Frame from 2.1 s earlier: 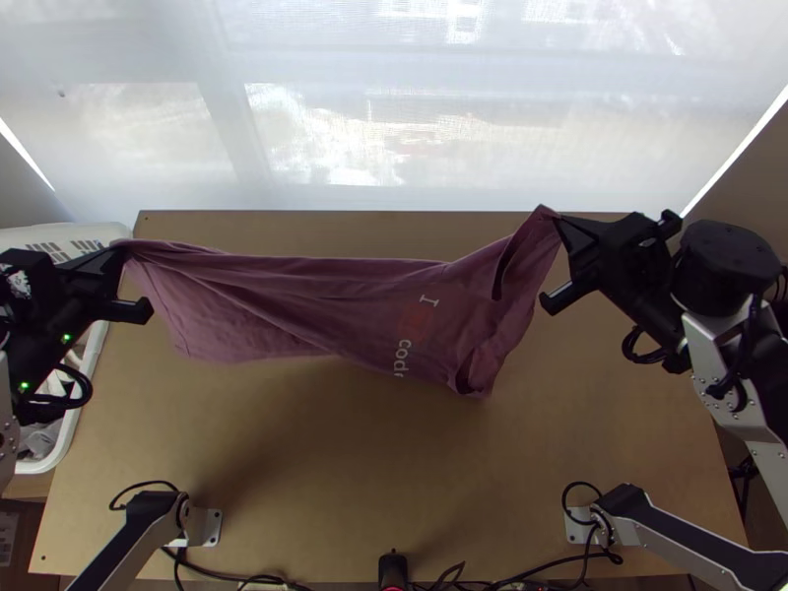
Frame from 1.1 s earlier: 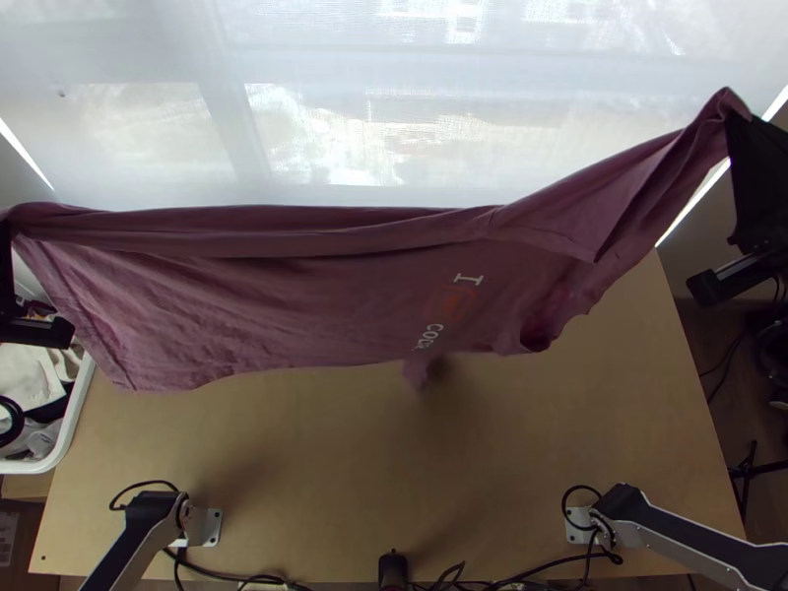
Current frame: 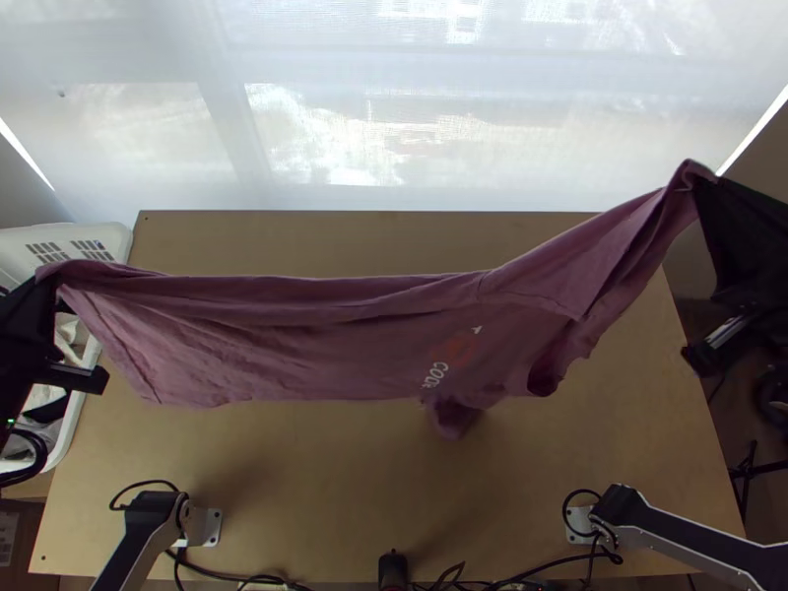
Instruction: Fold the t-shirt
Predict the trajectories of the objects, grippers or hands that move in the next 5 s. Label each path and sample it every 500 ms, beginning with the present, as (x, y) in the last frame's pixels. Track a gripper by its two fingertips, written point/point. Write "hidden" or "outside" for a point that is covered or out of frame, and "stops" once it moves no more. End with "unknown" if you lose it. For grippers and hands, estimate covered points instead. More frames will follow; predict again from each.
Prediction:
purple t-shirt: (376, 320) (365, 328) (362, 325) (359, 317) (357, 312) (357, 310) stops
robot's left gripper: (63, 267)/(63, 267) (135, 266)/(135, 266) (171, 240)/(171, 240) (199, 224)/(199, 224) (213, 204)/(213, 204) (228, 191)/(228, 191) (236, 204)/(236, 204) (227, 203)/(227, 203) (227, 199)/(227, 199) (228, 205)/(228, 205) (216, 205)/(216, 205)
robot's right gripper: (686, 165)/(686, 165) (544, 197)/(544, 197) (496, 183)/(496, 183) (477, 167)/(477, 167) (468, 153)/(468, 153) (460, 157)/(460, 157) (459, 172)/(459, 172) (466, 172)/(466, 172) (462, 164)/(462, 164) (464, 164)/(464, 164) (473, 173)/(473, 173)

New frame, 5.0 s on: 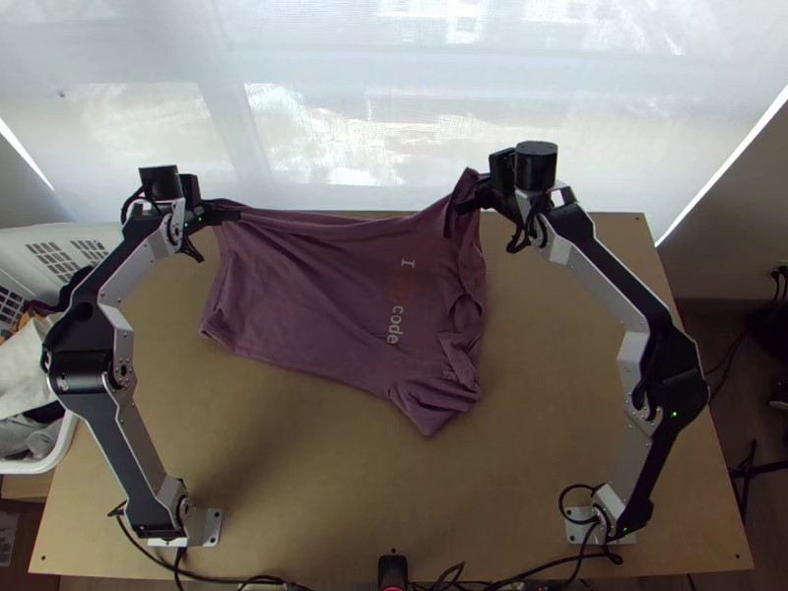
purple t-shirt: (356, 304) (356, 305) (356, 310) (355, 316) (355, 320) stops
robot's left gripper: (216, 205)/(216, 205) (220, 208)/(220, 208) (223, 220)/(223, 220) (224, 232)/(224, 232) (222, 242)/(222, 242) (220, 256)/(220, 256) (226, 268)/(226, 268) (216, 262)/(216, 262) (212, 258)/(212, 258) (215, 278)/(245, 276) (192, 317)/(228, 315)
robot's right gripper: (473, 173)/(473, 173) (476, 189)/(476, 189) (477, 210)/(477, 210) (474, 234)/(474, 234) (481, 256)/(481, 256) (487, 274)/(487, 274) (484, 294)/(484, 294) (490, 296)/(490, 296) (494, 284)/(494, 284) (476, 292)/(511, 279) (480, 286)/(521, 273)

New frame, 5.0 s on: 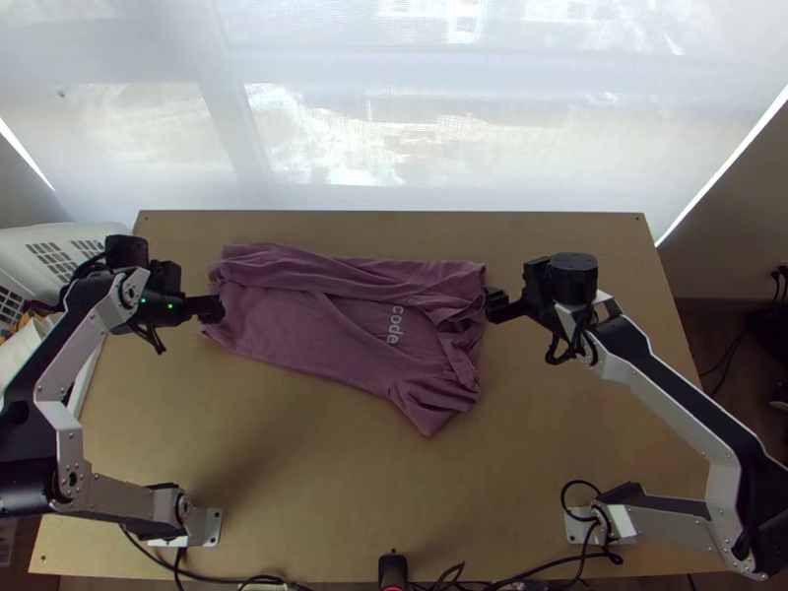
robot's left gripper: (192, 317)/(228, 315) (187, 346)/(223, 344) (183, 343)/(217, 340) (177, 322)/(211, 321) (192, 318)/(226, 315) (213, 329)/(246, 326) (237, 337)/(268, 333) (212, 311)/(245, 304) (185, 334)/(218, 323) (191, 339)/(221, 329) (205, 338)/(225, 332)
robot's right gripper: (480, 286)/(521, 273) (490, 287)/(533, 273) (492, 292)/(536, 277) (496, 296)/(540, 281) (499, 297)/(543, 283) (501, 297)/(545, 283) stops

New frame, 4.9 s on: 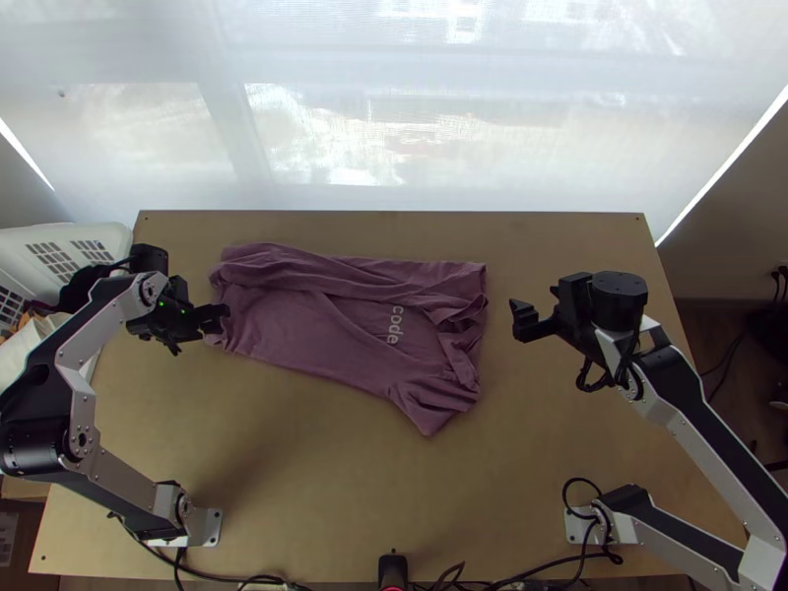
robot's left gripper: (203, 337)/(223, 331) (210, 339)/(223, 335) (214, 328)/(214, 328) (208, 313)/(208, 313) (205, 312)/(205, 312) (202, 316)/(202, 316) (202, 318)/(202, 318) (201, 317)/(201, 317) (200, 319)/(200, 319) (193, 323)/(193, 323) (190, 338)/(190, 338)
robot's right gripper: (505, 299)/(549, 286) (506, 298)/(551, 285) (504, 302)/(548, 288) (458, 376)/(493, 344) (431, 444)/(451, 400) (425, 461)/(439, 417) (420, 450)/(433, 410) (427, 422)/(431, 411) (433, 395)/(433, 395) (457, 359)/(457, 358) (468, 353)/(468, 353)

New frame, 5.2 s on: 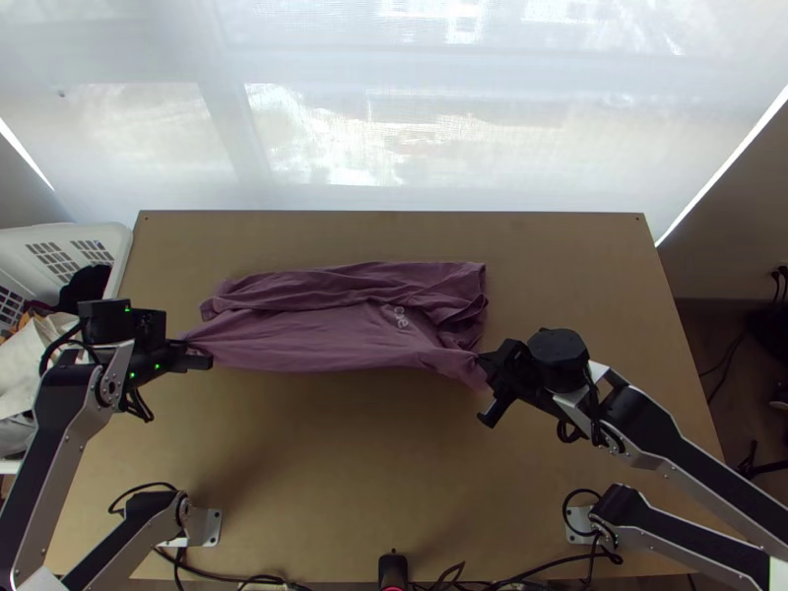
purple t-shirt: (352, 323) (357, 337) (359, 344) (359, 343) (362, 330) (363, 324) (362, 322) (361, 319) stops
robot's left gripper: (187, 346)/(187, 346) (184, 371)/(184, 371) (185, 391)/(185, 391) (188, 380)/(188, 380) (189, 355)/(189, 355) (192, 336)/(192, 336) (199, 319)/(199, 319) (204, 308)/(204, 308) (209, 306)/(209, 306) (213, 308)/(213, 308) (197, 315)/(235, 320)
robot's right gripper: (472, 358)/(473, 358) (489, 381)/(489, 381) (497, 399)/(498, 399) (488, 382)/(488, 381) (480, 343)/(480, 343) (477, 311)/(477, 310) (472, 286)/(472, 285) (463, 265)/(464, 265) (460, 258)/(461, 258) (457, 265)/(458, 264) (442, 275)/(474, 252)

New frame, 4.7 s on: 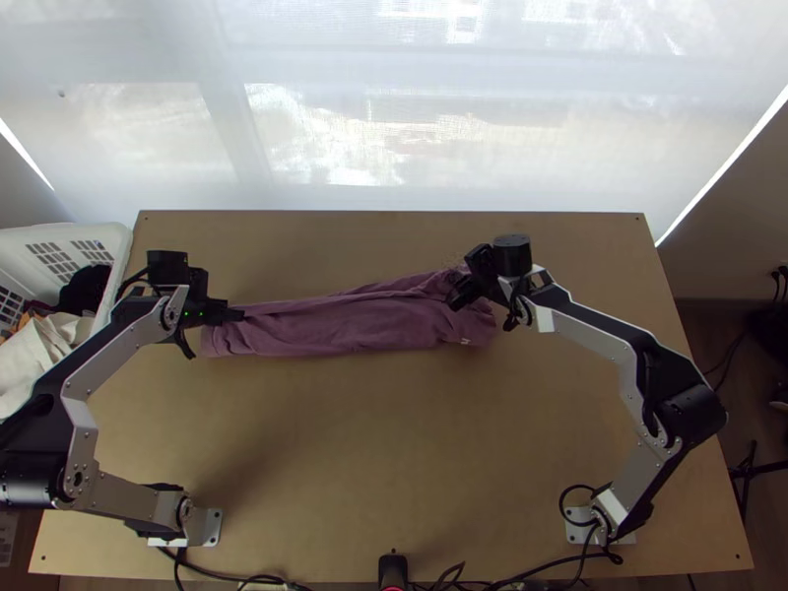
robot's left gripper: (209, 309)/(225, 311) (191, 323)/(231, 327) (190, 337)/(230, 338) (193, 336)/(232, 333) (197, 339)/(235, 335) (205, 342)/(237, 340) (221, 336)/(221, 336) (228, 308)/(229, 308) (241, 300)/(241, 300) (218, 335)/(219, 335) (193, 353)/(231, 350)
robot's right gripper: (449, 274)/(466, 261) (433, 274)/(467, 248) (395, 294)/(426, 263) (374, 326)/(400, 293) (377, 336)/(402, 305) stops

